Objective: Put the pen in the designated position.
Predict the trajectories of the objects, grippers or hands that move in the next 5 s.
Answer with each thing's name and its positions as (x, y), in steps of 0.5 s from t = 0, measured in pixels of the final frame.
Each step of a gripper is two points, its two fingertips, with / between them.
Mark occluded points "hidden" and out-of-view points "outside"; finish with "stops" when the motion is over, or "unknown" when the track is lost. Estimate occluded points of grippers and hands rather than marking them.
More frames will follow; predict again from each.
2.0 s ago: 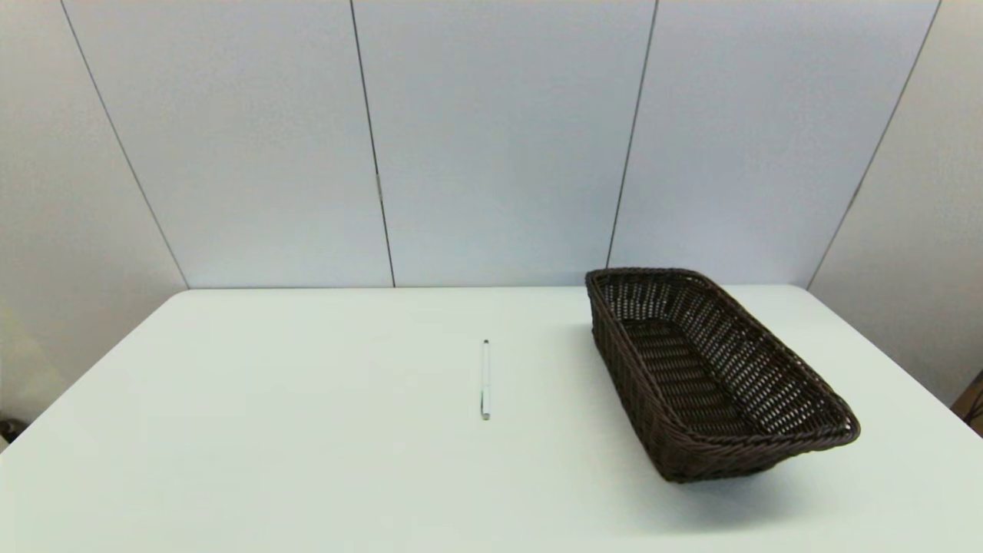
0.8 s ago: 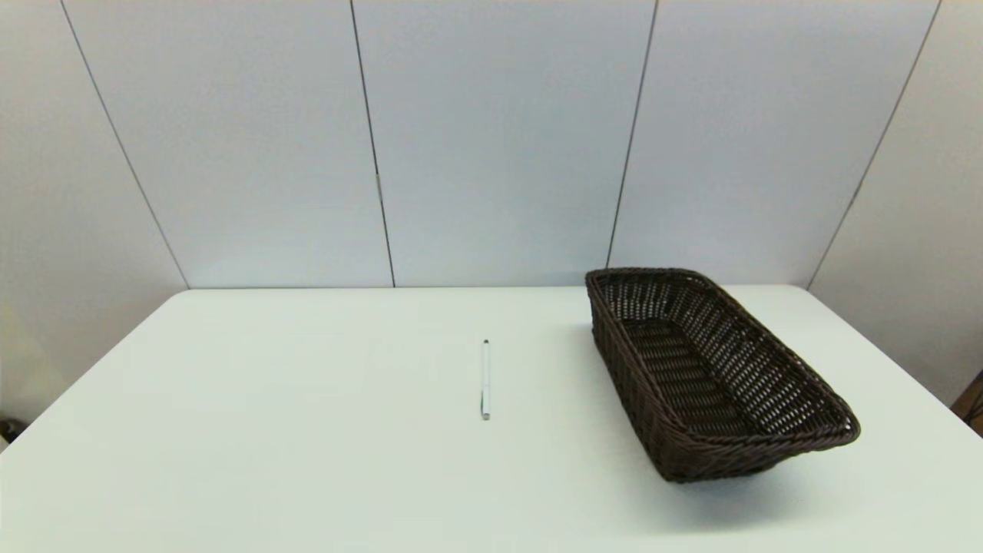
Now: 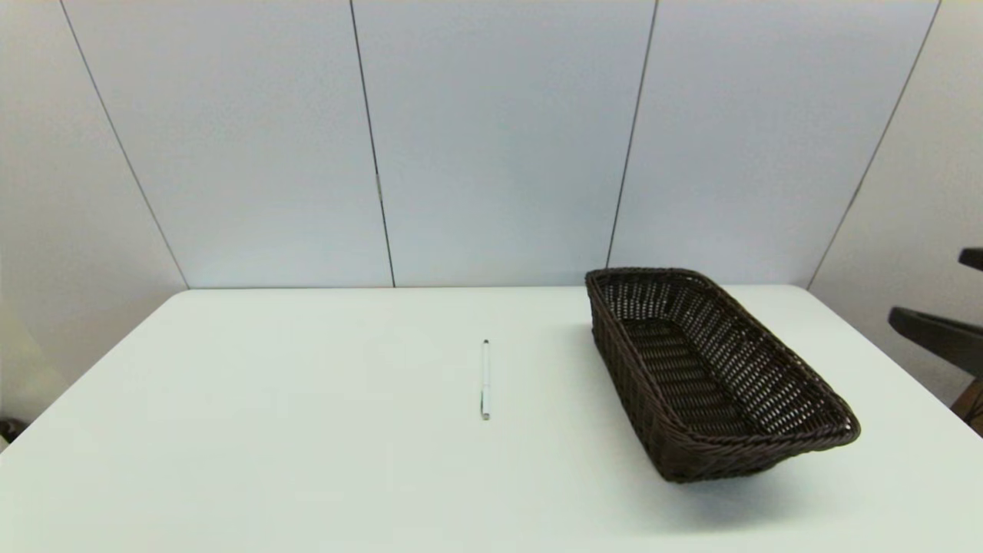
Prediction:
robot's right gripper: (868, 310)/(940, 255) (680, 164)/(741, 112) (533, 116)/(622, 89) (450, 174)/(551, 181) (447, 271)/(538, 274) (442, 321)/(520, 315) (448, 339)/(517, 335) (450, 360)/(515, 359) (447, 366)/(512, 364) (449, 372)/(513, 368) (465, 373)/(497, 371)

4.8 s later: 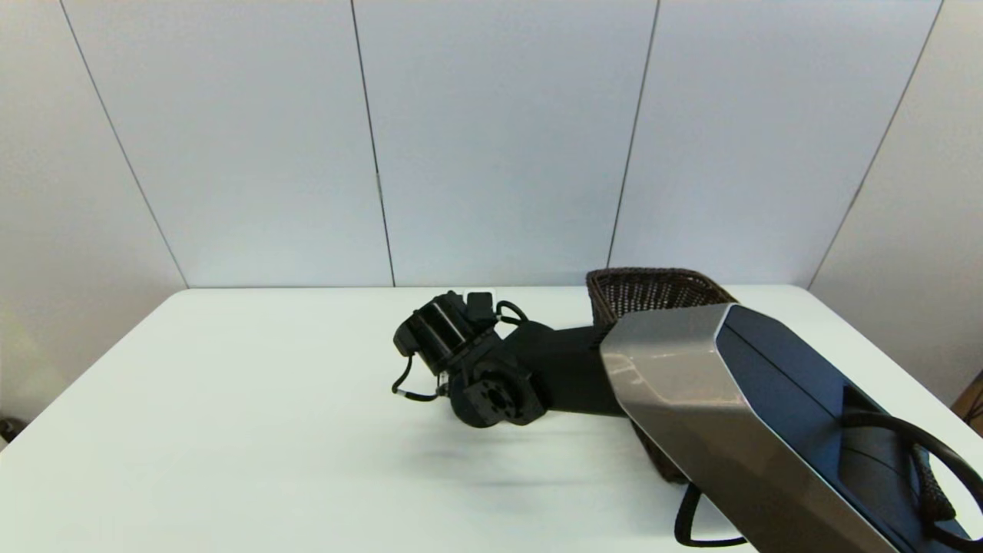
white pen: hidden hidden hidden hidden hidden (602, 200) (707, 149) (807, 147) (877, 197) (886, 264) (867, 305)
robot's right gripper: (459, 373)/(502, 370) (480, 372)/(482, 372) (482, 366)/(484, 366) (501, 324)/(503, 324) (520, 260)/(522, 260) (589, 183)/(591, 183) (696, 134)/(698, 134) (791, 124)/(793, 124) (855, 187)/(857, 187) (859, 259)/(861, 258) (836, 287)/(837, 287)

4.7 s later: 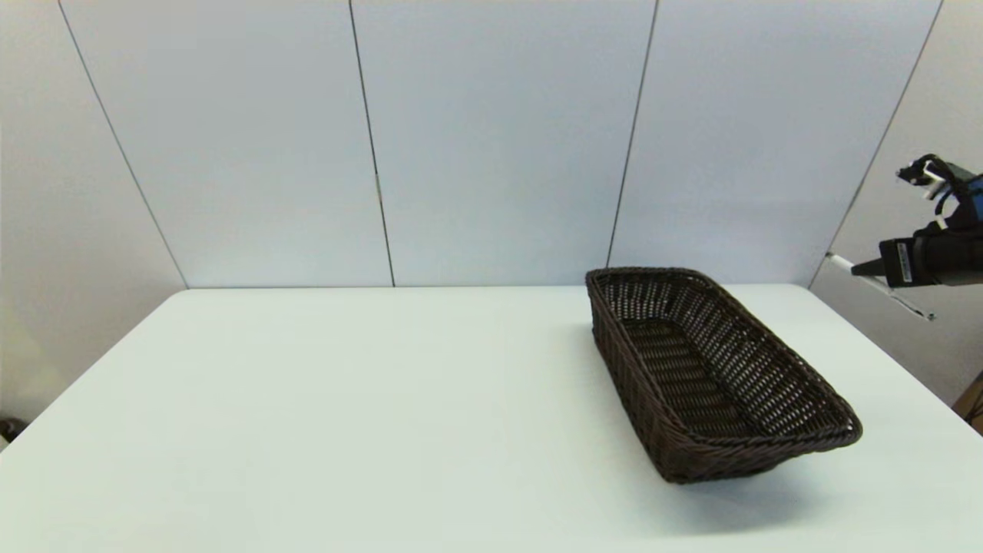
white pen: (880, 286) (856, 322) (831, 358) (814, 364) stops
robot's right gripper: (849, 275)/(851, 275) (833, 312)/(835, 312) (807, 352)/(808, 351) (792, 353)/(793, 353) (789, 358)/(790, 358) (776, 362)/(802, 360) (774, 331)/(819, 326) (791, 269)/(846, 257) (783, 206)/(835, 173) (822, 170)/(875, 114) (949, 236)/outside

